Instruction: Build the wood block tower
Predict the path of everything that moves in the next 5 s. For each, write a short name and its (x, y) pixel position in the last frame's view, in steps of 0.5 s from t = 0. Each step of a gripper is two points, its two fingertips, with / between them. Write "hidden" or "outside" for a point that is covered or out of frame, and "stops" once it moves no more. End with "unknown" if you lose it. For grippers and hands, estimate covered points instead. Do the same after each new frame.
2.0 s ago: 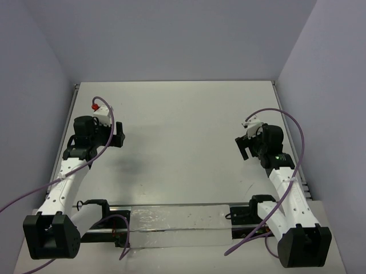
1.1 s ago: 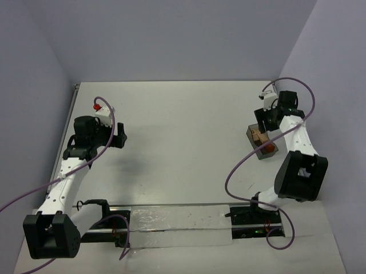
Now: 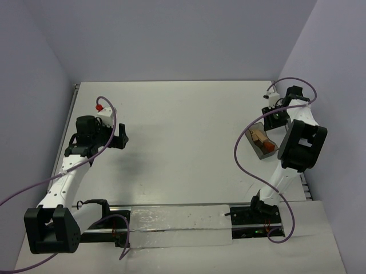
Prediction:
smoky transparent plastic bin: (261, 141) (262, 141) (262, 141) (262, 141) (262, 141) (263, 141) (242, 124) (216, 125) (199, 126) (186, 131) (177, 140)
long light wood block: (262, 137) (262, 137) (262, 137) (262, 137) (262, 136) (262, 135) (243, 119) (216, 120) hidden (183, 126) (173, 140)
light wood cube with marking: (254, 137) (254, 137) (254, 137) (254, 137) (255, 137) (255, 137) (235, 123) (208, 122) hidden hidden hidden
dark brown arch block: (260, 146) (260, 146) (260, 146) (260, 146) (261, 146) (262, 146) (242, 132) (218, 134) hidden hidden hidden
reddish-orange wedge block: (269, 147) (269, 147) (269, 147) (269, 147) (269, 148) (271, 148) (250, 133) (226, 133) hidden (198, 132) (190, 139)
robot's left gripper: (110, 134)/(128, 138) (111, 135)/(128, 139) (111, 135)/(128, 139) (111, 135)/(128, 139) (111, 135)/(128, 139) (111, 136)/(128, 140) (110, 136)/(128, 139) (106, 134)/(124, 136) (100, 134)/(119, 134) (90, 134)/(109, 131) (88, 135)/(107, 132)
robot's right gripper: (265, 130)/(271, 128) (268, 132)/(275, 130) (268, 134)/(274, 132) (268, 138)/(272, 136) (268, 142)/(272, 140) (270, 142)/(270, 142) (252, 124)/(252, 124) (225, 122)/(225, 122) (212, 122)/(212, 122) (192, 126)/(192, 126) (182, 134)/(182, 134)

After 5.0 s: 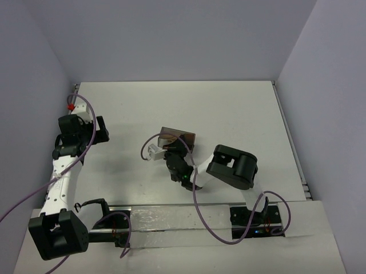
smoky transparent plastic bin: (177, 140) (174, 146) (171, 145) (171, 142) (173, 137) (175, 134) (177, 133) (180, 129) (185, 125) (191, 126) (197, 128)
long light wood block: (172, 140) (169, 143) (166, 144) (166, 143) hidden hidden (168, 158) stops
reddish-orange wedge block: (189, 140) (186, 144) (182, 141) (182, 140) hidden hidden (174, 200) stops
robot's right gripper: (181, 135)/(181, 135) (177, 141)/(177, 141) (174, 139)/(174, 139) (176, 133)/(176, 133) (176, 131)/(176, 131) (179, 127)/(179, 127) (184, 123)/(184, 123) (186, 121)/(186, 121) (186, 119)/(186, 119) (195, 114)/(195, 114) (197, 125)/(197, 125)

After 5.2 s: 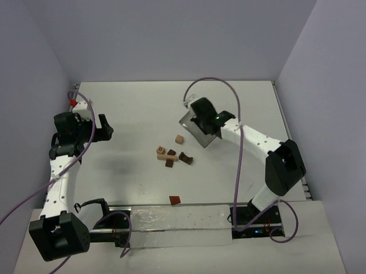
smoky transparent plastic bin: (198, 129) (251, 110) (258, 107) stops
robot's left gripper: (94, 130)/(112, 129) (98, 128)/(116, 129) (99, 128)/(116, 129) (100, 129)/(117, 130) (100, 130)/(117, 130) (100, 130)/(117, 130) (99, 125)/(116, 126) (103, 127)/(120, 131) (107, 130)/(122, 134) stops
robot's right gripper: (208, 125)/(208, 125) (261, 114)/(261, 114) (270, 104)/(270, 104) (266, 109)/(266, 109) (265, 109)/(268, 109) (261, 108)/(272, 107) (246, 92)/(264, 88) (195, 137)/(206, 125) (175, 155)/(182, 142) (167, 159)/(169, 153) (168, 160)/(170, 156)

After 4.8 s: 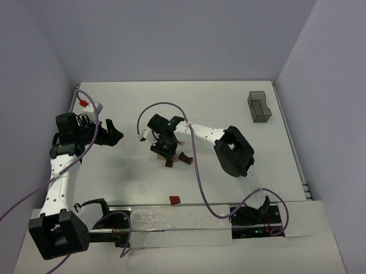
long light wood block: (168, 158) (168, 158) (181, 125) (183, 129) (173, 146) (169, 152) (178, 139) (178, 151) (178, 152) (177, 132) (167, 141)
plain light wood cube: (180, 139) (180, 139) (180, 139) (180, 139) (170, 150) (165, 158) stops
small dark brown square block: hidden hidden (172, 153) (172, 153) (170, 157) (165, 165) stops
small dark brown square block: (169, 163) (169, 163) (169, 163) (169, 163) (169, 164) (166, 172) stops
dark brown arch block: (186, 158) (186, 158) (186, 158) (186, 158) (186, 158) (186, 158) (186, 158) (182, 163) (179, 166) stops
robot's right gripper: (168, 160)/(169, 156) (169, 159)/(169, 157) (179, 126)/(180, 124) (185, 131)/(186, 129) (174, 148)/(175, 145) (171, 155)/(171, 153) (180, 141)/(181, 139) (186, 152)/(187, 150) (177, 161)/(178, 159) (176, 134)/(178, 133) (166, 142)/(168, 143)

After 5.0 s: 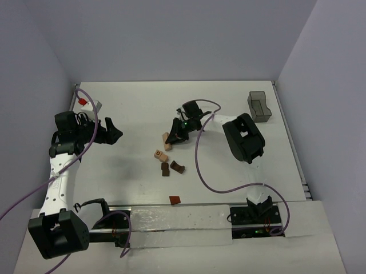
long light wood block: (167, 142) (168, 131) (170, 130) (170, 130) (170, 130) (170, 130) (170, 130) (174, 129) (178, 132) (180, 134) (180, 135)
robot's right gripper: (167, 142)/(168, 143) (167, 132)/(169, 133) (168, 129)/(174, 133) (170, 127)/(178, 131) (172, 123)/(182, 126) (166, 127)/(182, 129) (167, 133)/(182, 133) (172, 129)/(180, 129) (176, 132)/(182, 133) (177, 135)/(183, 135) (176, 135)/(184, 135)

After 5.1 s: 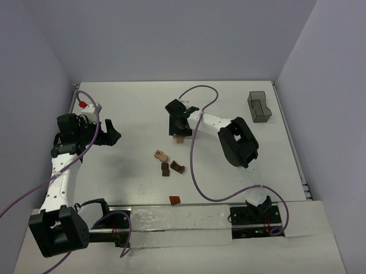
plain light wood cube: (164, 158) (164, 158) (164, 158) (164, 158) (164, 158) (164, 158) (164, 158) (164, 158) (164, 158) (164, 157) (168, 148)
robot's right gripper: (174, 135)/(185, 136) (171, 136)/(188, 136) (168, 134)/(186, 129) (163, 143)/(174, 131) (156, 164)/(164, 151) (157, 163)/(166, 150) (156, 163)/(163, 152) (158, 161)/(163, 154) (159, 160)/(163, 155) (158, 160)/(163, 155) (168, 136)/(175, 133)

